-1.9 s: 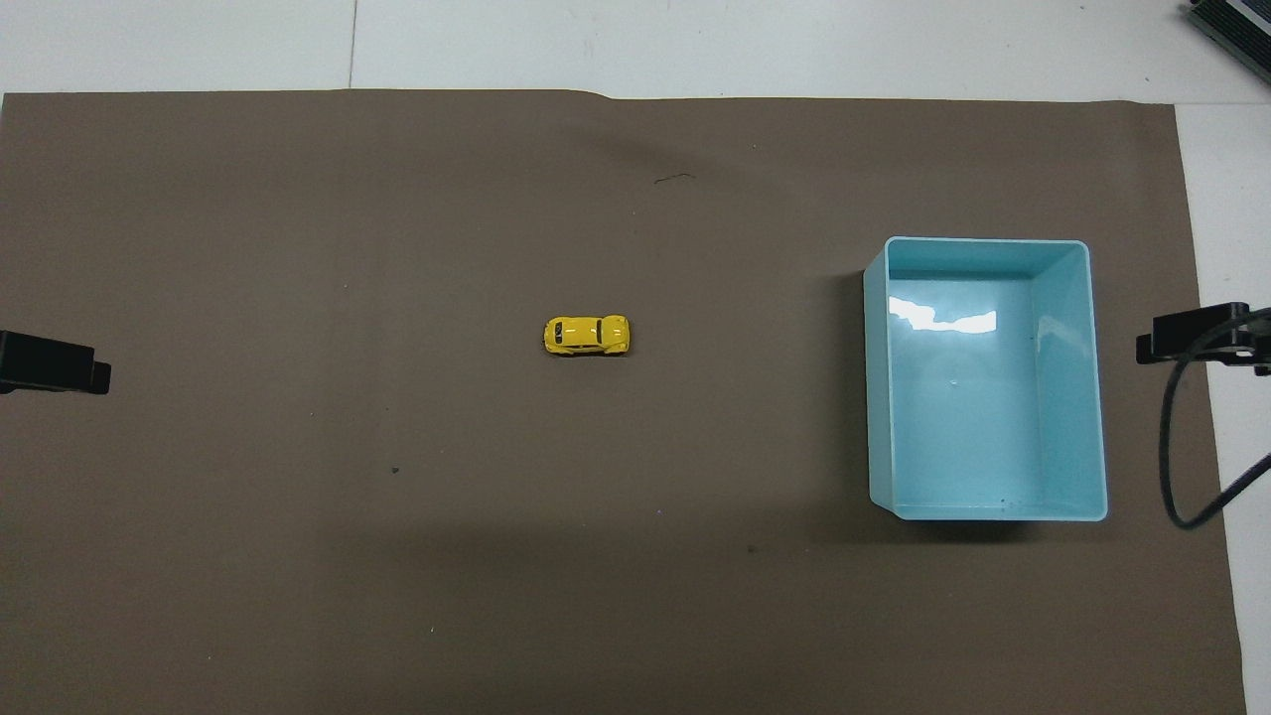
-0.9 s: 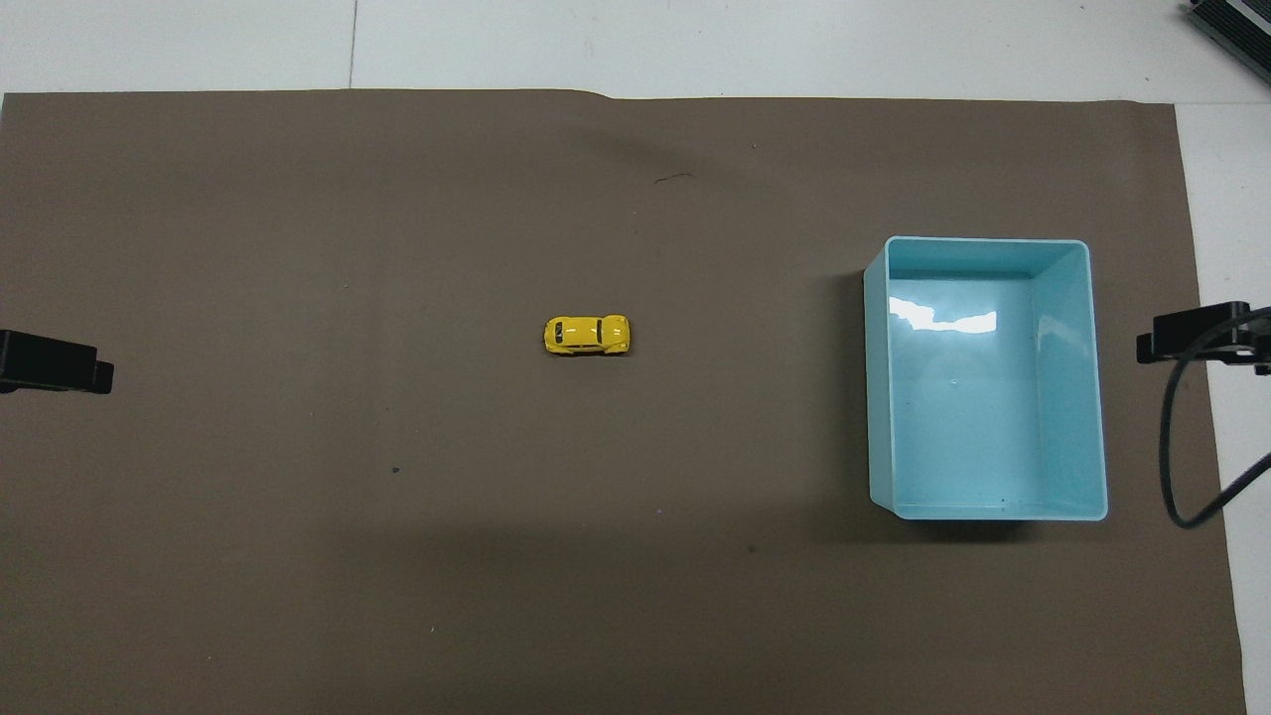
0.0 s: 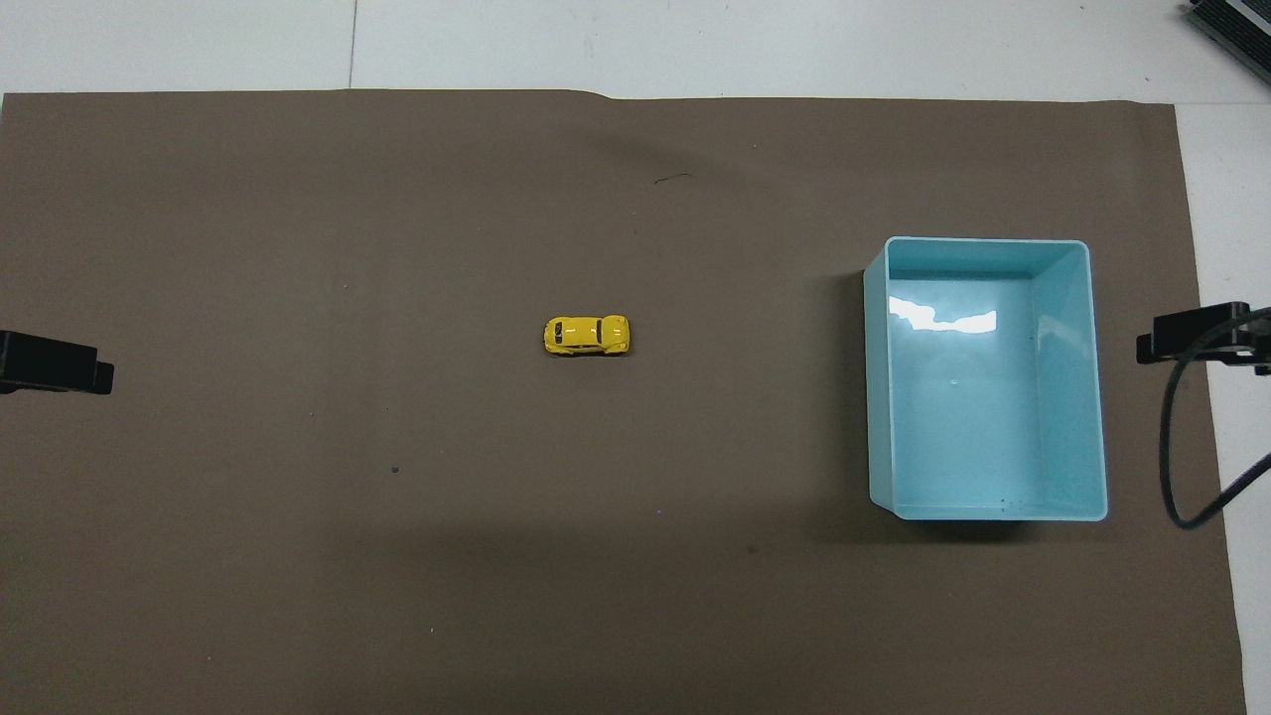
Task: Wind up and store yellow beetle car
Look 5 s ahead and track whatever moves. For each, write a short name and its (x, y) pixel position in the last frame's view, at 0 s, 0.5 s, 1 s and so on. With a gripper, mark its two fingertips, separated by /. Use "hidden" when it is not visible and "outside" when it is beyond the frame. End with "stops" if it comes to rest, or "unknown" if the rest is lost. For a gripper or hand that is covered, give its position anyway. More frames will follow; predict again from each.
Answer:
left gripper: (113, 375)/(113, 383) (113, 375)/(113, 383) (113, 375)/(113, 383) (115, 375)/(115, 383) (123, 363)/(121, 373) (139, 344)/(137, 352) (199, 316)/(197, 324) (262, 287)/(258, 297) (322, 265)/(225, 311) (381, 235)/(309, 308) (427, 231)/(383, 312)

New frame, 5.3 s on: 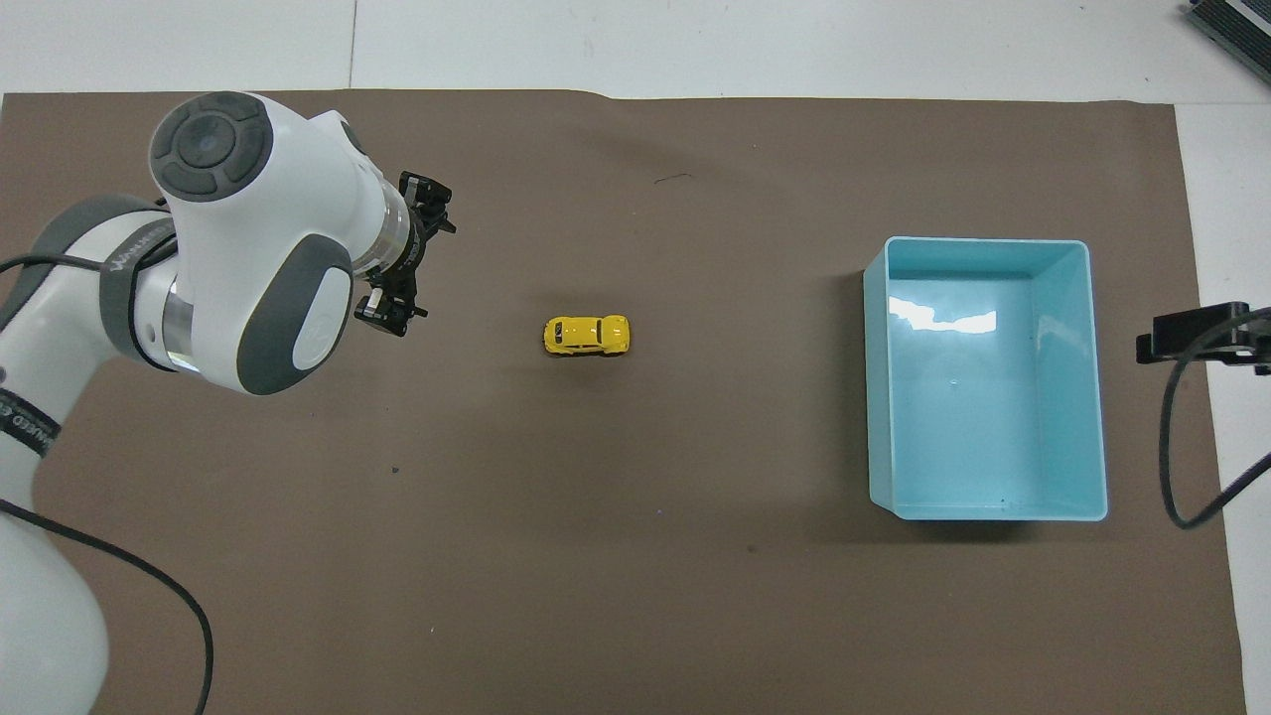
yellow beetle toy car: (588, 336) (588, 336) (588, 336) (588, 336) (588, 336) (588, 336) (588, 336) (586, 336) (574, 332) (550, 326) (528, 321)
left gripper: (453, 228)/(425, 314) (489, 237)/(479, 322) (528, 267)/(525, 346) (570, 296)/(569, 370) (589, 308)/(592, 378) (590, 316)/(593, 364) (590, 319)/(592, 356) (588, 320)/(590, 353) (576, 317)/(579, 350) (552, 310)/(556, 344) (530, 305)/(534, 339)

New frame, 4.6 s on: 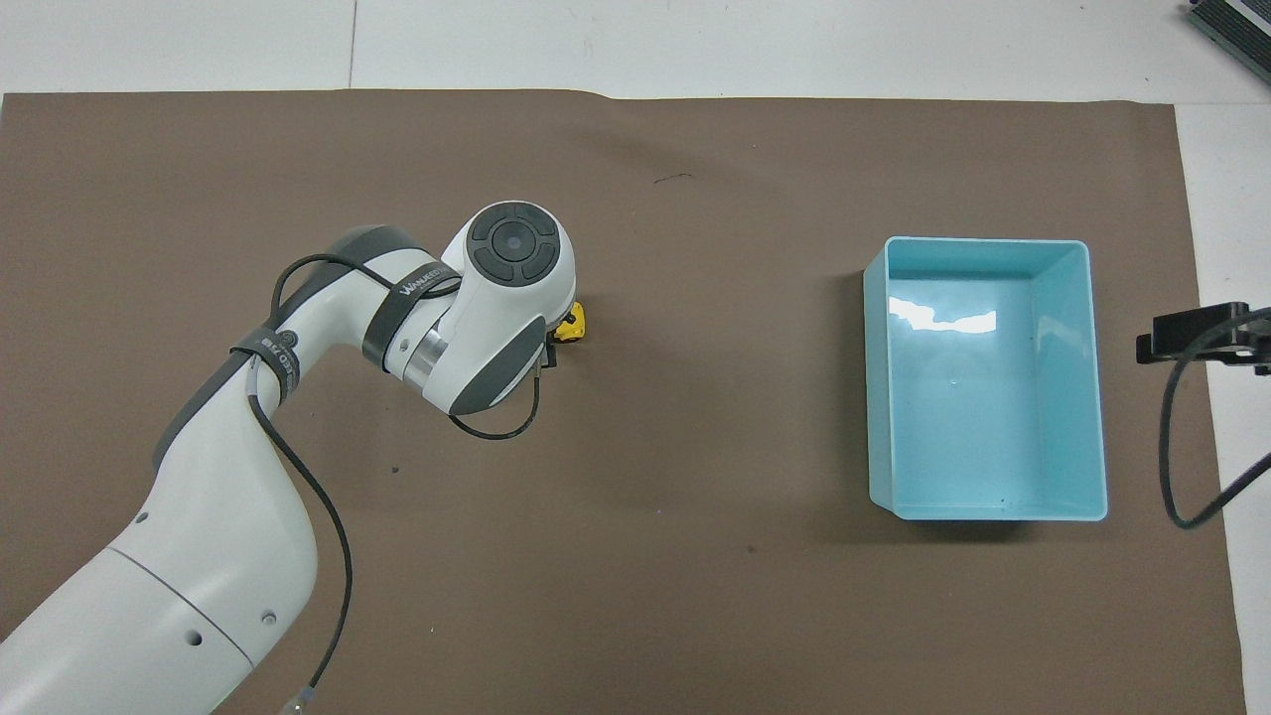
yellow beetle toy car: (542, 324) (522, 320) (503, 320) (494, 320) (537, 315) (696, 297) (810, 283) stops
left gripper: (544, 308)/(548, 342) (524, 304)/(528, 338) (505, 302)/(509, 336) (496, 302)/(500, 336) (495, 296)/(494, 353) (495, 294)/(493, 357) (495, 292)/(493, 356) (489, 282)/(484, 347) (471, 255)/(465, 329) (444, 230)/(428, 313) (421, 222)/(388, 307)

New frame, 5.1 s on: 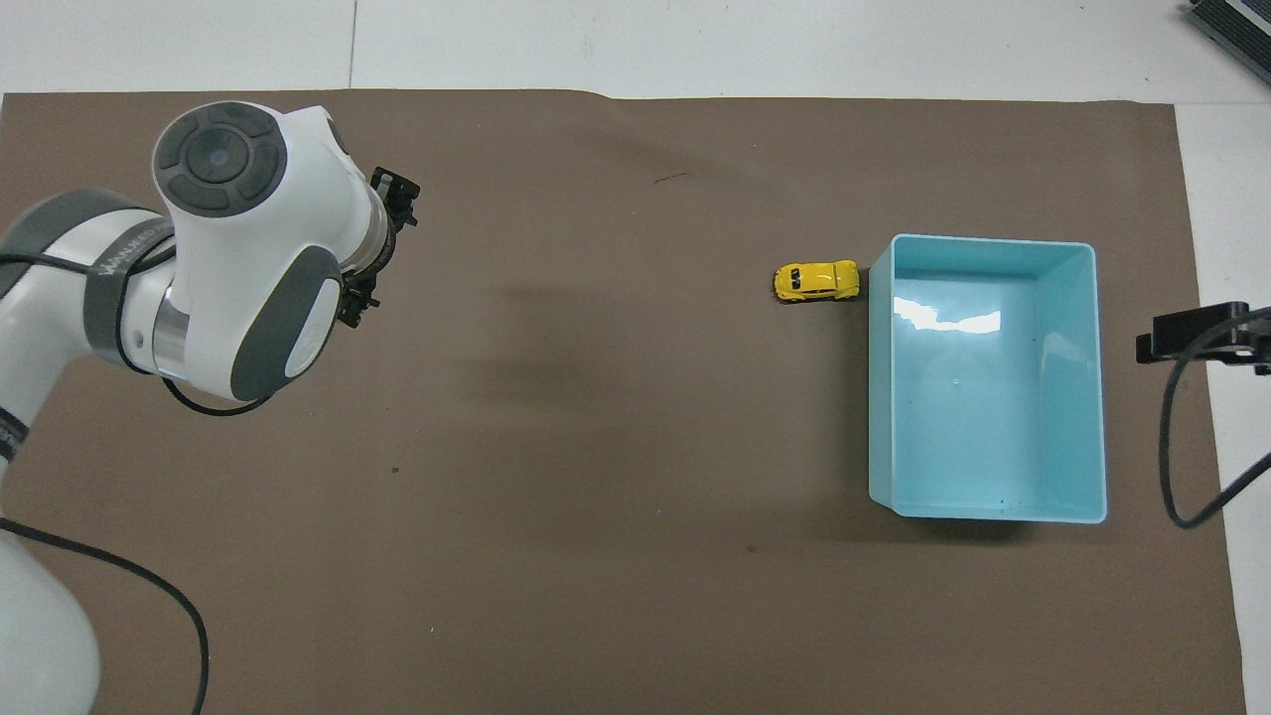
left gripper: (415, 220)/(377, 306) (336, 235)/(276, 314) (255, 257)/(175, 328) (176, 289)/(79, 352) (114, 333)/(75, 363) (81, 378)/(79, 390) (66, 409)/(64, 421) (74, 405)/(72, 417) (79, 400)/(77, 412) (95, 391)/(93, 403) (99, 391)/(97, 401)
right gripper: (1138, 353)/(1138, 344) (1138, 353)/(1138, 344) (1138, 353)/(1138, 344) (1138, 353)/(1138, 344) (1138, 353)/(1138, 344) (1138, 353)/(1138, 344) (1138, 353)/(1138, 344) (1137, 353)/(1137, 343) (1129, 352)/(1128, 340) (1115, 355)/(1180, 289) (1068, 335)/(1123, 249)

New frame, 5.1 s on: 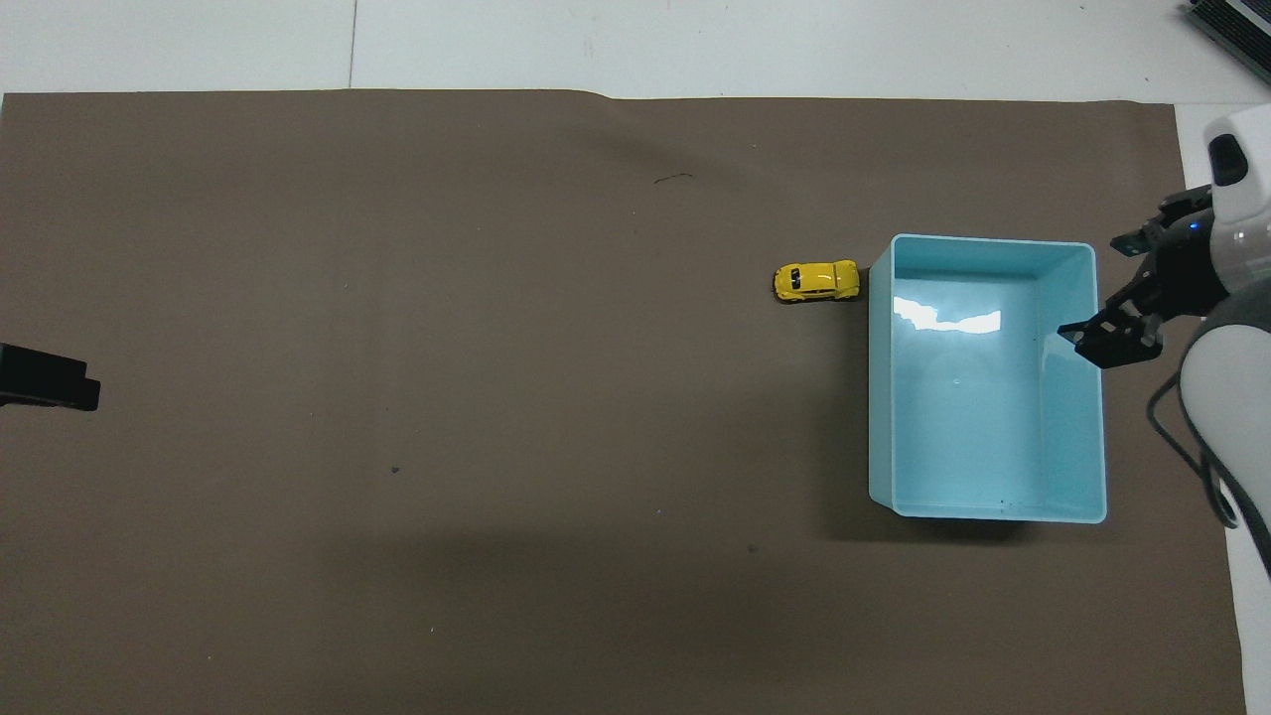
left gripper: (99, 391)/(97, 401) (90, 390)/(88, 401) (87, 389)/(85, 401) (87, 389)/(85, 401) (87, 389)/(85, 401) (87, 389)/(85, 401) (87, 389)/(85, 401) (77, 389)/(75, 401) (61, 386)/(59, 398) stops
right gripper: (1061, 332)/(1112, 244) (984, 297)/(1023, 210) (931, 267)/(959, 181) (881, 254)/(900, 169) (847, 258)/(854, 176) (820, 279)/(821, 203) (814, 293)/(813, 223) (814, 307)/(809, 245) (815, 307)/(810, 258) stops

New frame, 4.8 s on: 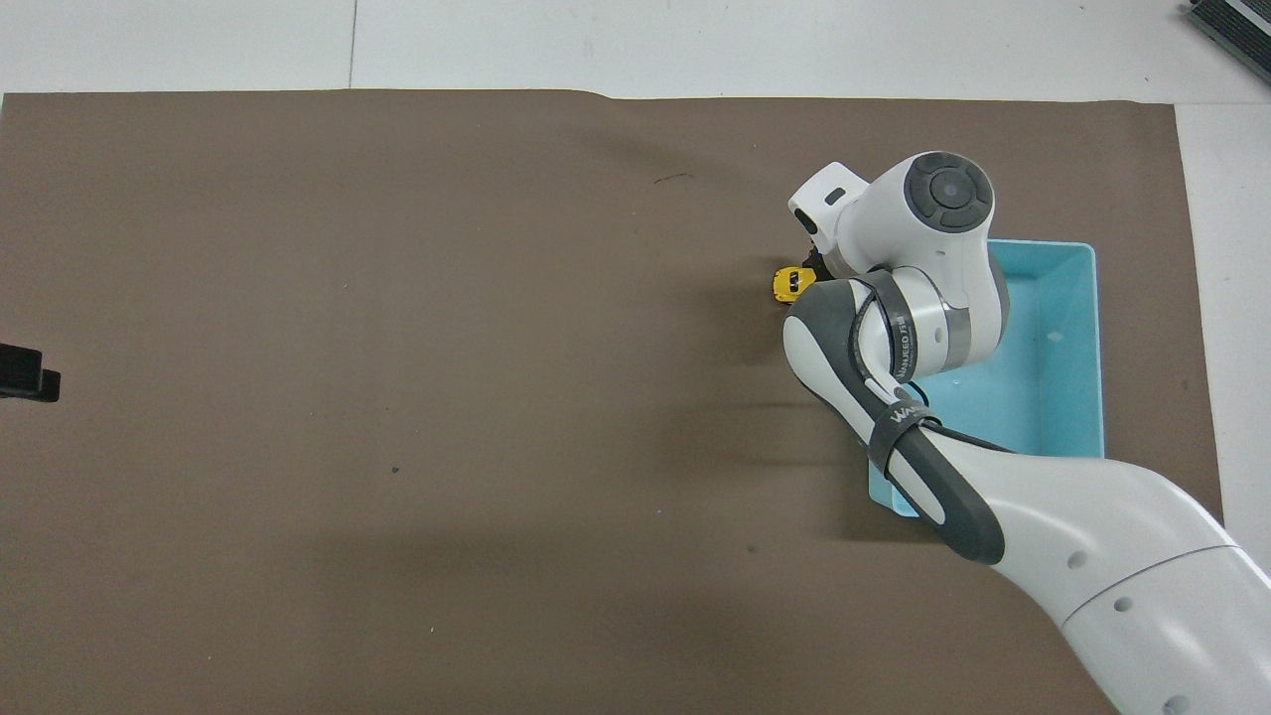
yellow beetle toy car: (816, 284) (820, 274) (821, 266) (844, 260) (880, 259) (922, 277) (974, 322) (1003, 350) (1008, 363) (1003, 371) (991, 382)
right gripper: (816, 302)/(812, 266) (820, 292)/(816, 256) (823, 284)/(819, 246) (843, 280)/(842, 238) (878, 280)/(879, 236) (916, 297)/(923, 253) (962, 336)/(979, 300) (987, 360)/(1012, 333) (991, 365)/(1022, 349) (981, 369)/(1023, 363) (970, 380)/(1010, 376)

